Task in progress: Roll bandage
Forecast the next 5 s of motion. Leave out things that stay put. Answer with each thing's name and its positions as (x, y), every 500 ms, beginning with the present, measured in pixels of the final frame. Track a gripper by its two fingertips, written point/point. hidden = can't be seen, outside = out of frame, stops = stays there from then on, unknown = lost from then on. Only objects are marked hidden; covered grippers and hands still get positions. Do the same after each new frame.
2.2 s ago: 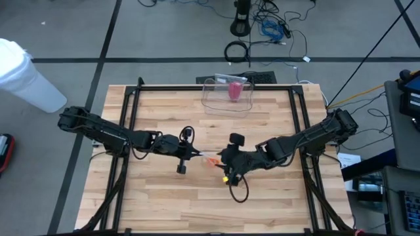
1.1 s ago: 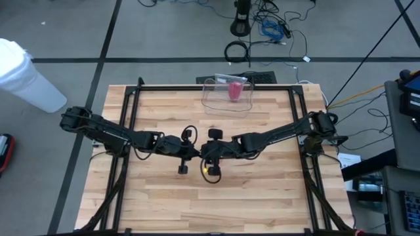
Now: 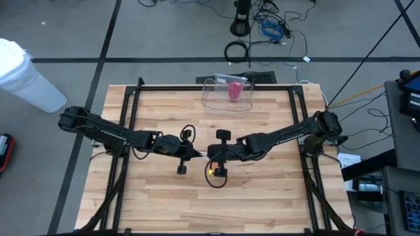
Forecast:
clear bag with orange bandage roll: (213, 161) (205, 161) (207, 159) (208, 156) (207, 156) (207, 152) (213, 132) (219, 112) (224, 96) (225, 95) (227, 95)
robot's left gripper: (202, 156)/(202, 156) (198, 155)/(198, 155) (197, 150)/(197, 150) (197, 149)/(197, 149) (197, 150)/(197, 150) (197, 150)/(197, 150) (193, 147)/(193, 151) (189, 143)/(190, 148) stops
robot's right gripper: (210, 154)/(210, 153) (218, 157)/(218, 157) (228, 157)/(228, 157) (233, 161)/(234, 157) (219, 162)/(222, 151) (209, 156)/(210, 152) (219, 130)/(219, 130) (230, 91)/(230, 91) (229, 92)/(229, 92) (231, 92)/(231, 92) (230, 87)/(232, 82)

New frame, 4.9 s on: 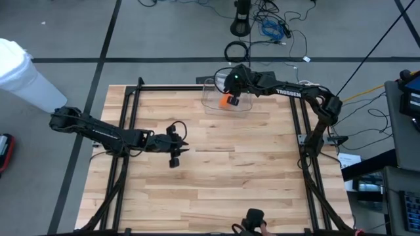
robot's left gripper: (188, 145)/(188, 150) (187, 144)/(187, 149) (179, 137)/(179, 142) (178, 132)/(179, 137) (166, 126)/(167, 131) (162, 126)/(163, 132) (156, 124)/(157, 130) (160, 127)/(161, 132) (159, 125)/(161, 130) (161, 125)/(162, 130) (164, 131)/(165, 136)
robot's right gripper: (228, 89)/(229, 85) (229, 80)/(231, 76) (246, 106)/(246, 106) (247, 122)/(247, 122) (257, 126)/(257, 126) (249, 129)/(249, 129) (257, 124)/(257, 124) (261, 122)/(261, 122) (263, 125)/(263, 125) stops

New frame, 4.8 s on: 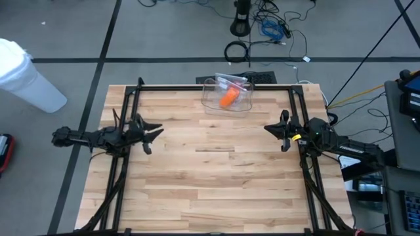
robot's left gripper: (162, 125)/(164, 130) (166, 140)/(165, 146) stops

